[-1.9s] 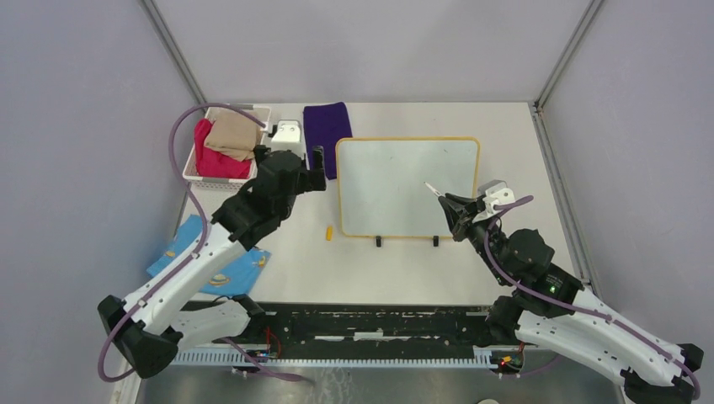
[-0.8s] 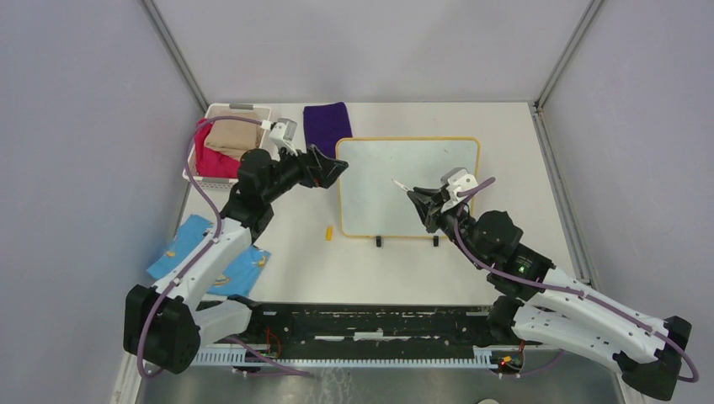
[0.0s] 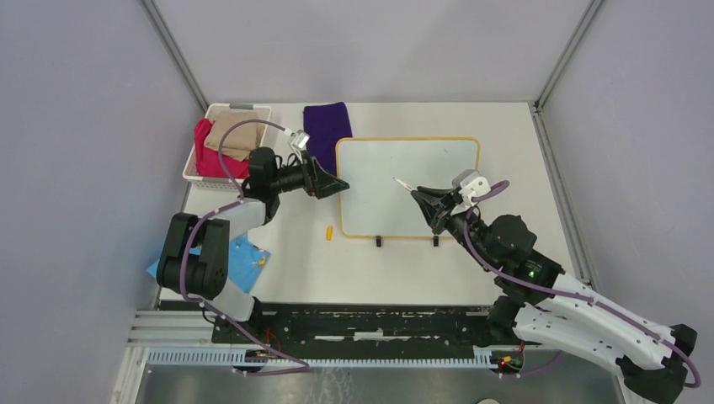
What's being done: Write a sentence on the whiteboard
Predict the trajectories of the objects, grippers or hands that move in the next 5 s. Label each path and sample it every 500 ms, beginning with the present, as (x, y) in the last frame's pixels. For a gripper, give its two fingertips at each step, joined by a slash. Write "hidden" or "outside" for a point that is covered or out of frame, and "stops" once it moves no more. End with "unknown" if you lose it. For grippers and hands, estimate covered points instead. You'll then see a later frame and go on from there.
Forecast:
white marker pen: (409, 190) (408, 190) (404, 191) (400, 193) (398, 193) (397, 194) (395, 194) hidden hidden (370, 173) (367, 172)
robot's left gripper: (339, 178)/(348, 185) (341, 190)/(348, 196) (344, 194)/(348, 199) (348, 196)/(351, 201) stops
robot's right gripper: (413, 190)/(416, 188) (413, 190)/(416, 188) (407, 192)/(409, 190) (403, 193)/(406, 191) (403, 193)/(405, 191) (401, 194)/(403, 192) (395, 191)/(398, 190) (379, 181)/(382, 180) (374, 177)/(377, 175) (372, 171)/(375, 170) (368, 170)/(371, 168)

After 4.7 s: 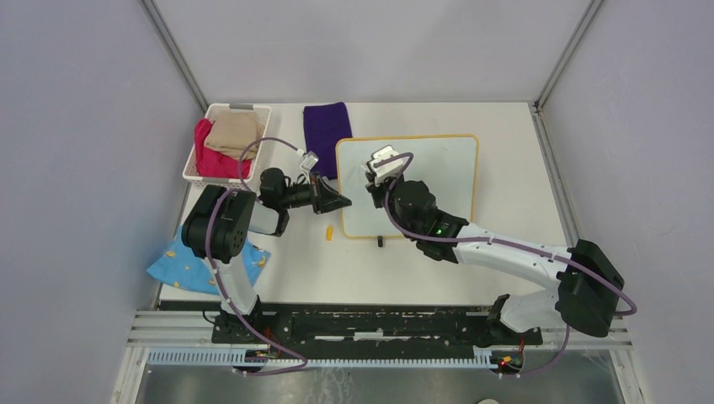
white marker pen: (367, 173) (367, 172) (365, 169) (361, 169) (361, 173) (365, 176) (369, 180) (365, 186) (358, 185) (368, 181) (376, 180)
robot's right gripper: (369, 171)/(372, 170) (369, 171)/(372, 169) (370, 171)/(373, 170) (365, 169)/(368, 168) (364, 174)/(367, 172) (370, 177)/(373, 175) (373, 182)/(376, 181) (368, 189)/(371, 187) (360, 184)/(363, 183) (368, 180)/(371, 179) (378, 179)/(381, 178)

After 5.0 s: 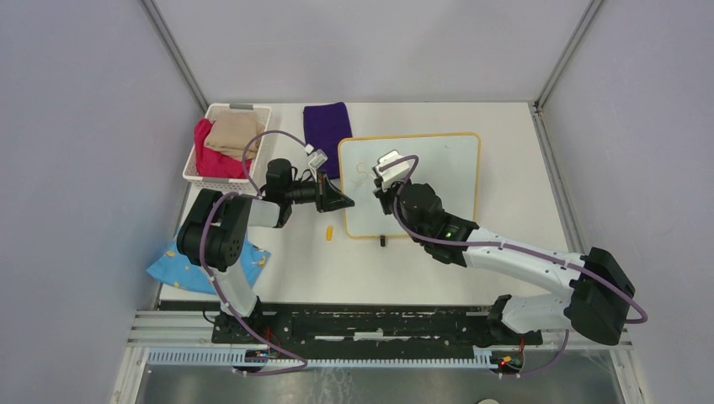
white marker pen: (376, 180) (374, 179) (375, 181) (377, 184) (378, 181) (379, 179) (385, 182) (387, 184) (388, 179) (392, 177) (397, 182)
robot's right gripper: (378, 179)/(381, 178) (378, 180)/(381, 179) (379, 181)/(381, 179) (380, 186)/(382, 185) (381, 181)/(383, 180) (382, 179)/(385, 178) (388, 183)/(390, 181) (389, 185)/(391, 184) (388, 177)/(391, 176) (394, 178)/(397, 176) (398, 184)/(401, 183)

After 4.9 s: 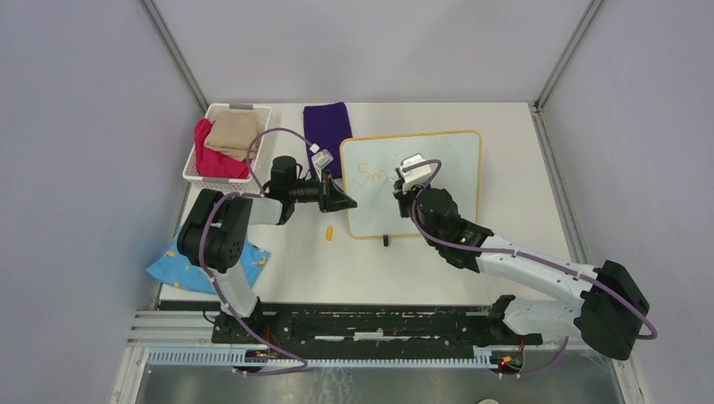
white marker pen: (396, 183) (400, 180) (401, 179) (401, 179) (405, 182) (408, 170) (409, 160) (411, 168) (413, 178) (417, 184) (418, 181)
robot's right gripper: (398, 183)/(401, 182) (403, 182)/(406, 181) (402, 177)/(405, 176) (402, 178)/(405, 177) (406, 183)/(408, 182) (411, 160)/(414, 159) (410, 158)/(413, 157) (412, 166)/(415, 165) (413, 179)/(416, 178) (417, 183)/(420, 182) (420, 180)/(423, 179)

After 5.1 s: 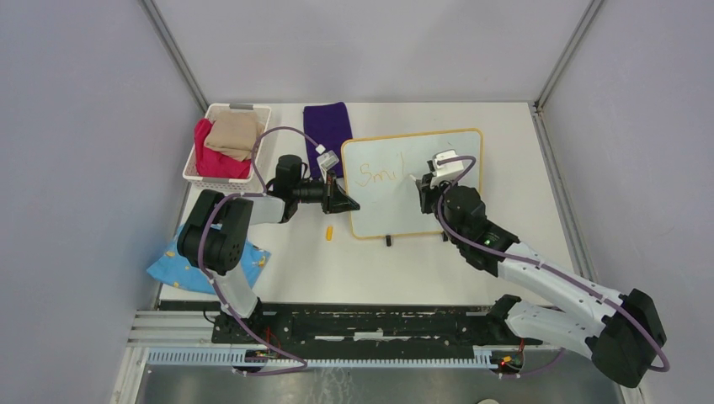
white marker pen: (418, 181) (425, 177) (425, 173) (421, 176) (425, 181) (429, 181) (416, 179) (409, 177) (402, 175) stops
robot's right gripper: (420, 180)/(422, 179) (426, 177)/(429, 177) (428, 172)/(430, 171) (423, 174)/(426, 173) (426, 181)/(429, 180) (432, 181)/(435, 181) (416, 179)/(418, 178) (405, 175)/(408, 174) stops

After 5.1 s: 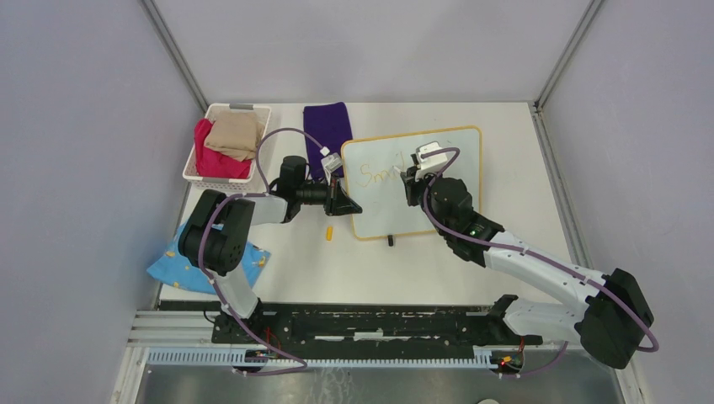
white marker pen: (403, 174) (409, 170) (438, 185) (437, 185) (436, 184) (435, 183) (416, 195) (392, 218) (382, 221) (378, 220) (375, 220)
robot's right gripper: (405, 172)/(408, 171) (412, 169)/(414, 167) (440, 184)/(443, 184) (439, 185)/(442, 185) (438, 183)/(441, 183) (435, 186)/(438, 186) (430, 181)/(432, 180) (393, 218)/(396, 216) (387, 220)/(390, 219) stops

